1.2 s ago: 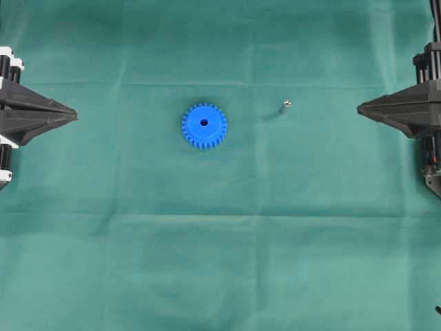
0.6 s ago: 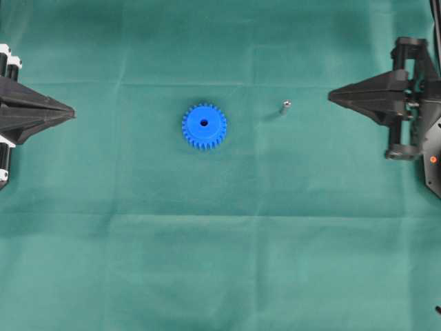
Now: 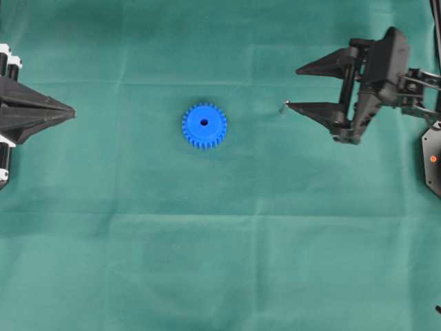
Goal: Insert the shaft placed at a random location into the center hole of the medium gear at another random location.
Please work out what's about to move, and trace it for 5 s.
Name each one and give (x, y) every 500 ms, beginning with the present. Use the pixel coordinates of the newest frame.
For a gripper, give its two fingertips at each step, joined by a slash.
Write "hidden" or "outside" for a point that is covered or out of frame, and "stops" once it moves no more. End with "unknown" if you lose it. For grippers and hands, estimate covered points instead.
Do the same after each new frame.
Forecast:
small metal shaft: (285, 107) (285, 107) (285, 107) (285, 106) (284, 105) (284, 102) (286, 96) (278, 95) (257, 99) (233, 103) (204, 107)
robot's left gripper: (50, 97)/(49, 102) (53, 98)/(52, 103) (54, 99)/(53, 104) (55, 100)/(54, 105) stops
robot's right gripper: (285, 105)/(294, 68) (276, 111)/(285, 77) (274, 113)/(282, 83) (277, 104)/(280, 92) (277, 101)/(278, 95) (277, 100)/(279, 94) (279, 88)/(281, 81) (279, 89)/(281, 83) (258, 93)/(259, 87) (221, 99)/(223, 92) (190, 104)/(191, 97)

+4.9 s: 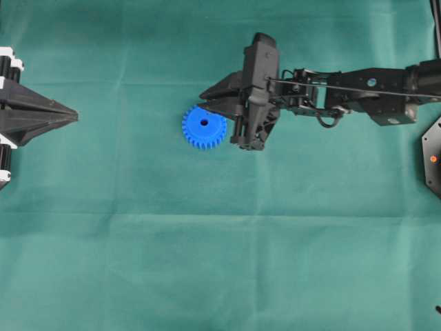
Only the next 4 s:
small metal shaft: (205, 107) (198, 110) (199, 111) (200, 115) (201, 118) hidden hidden (204, 123) (204, 123)
robot's right gripper: (195, 103)/(196, 96) (188, 105)/(189, 99) (188, 106)/(189, 99) (189, 111)/(190, 104) (191, 115)/(192, 108) (193, 120)/(194, 114) (193, 121)/(194, 114) (189, 133)/(194, 100) (185, 123)/(190, 87)

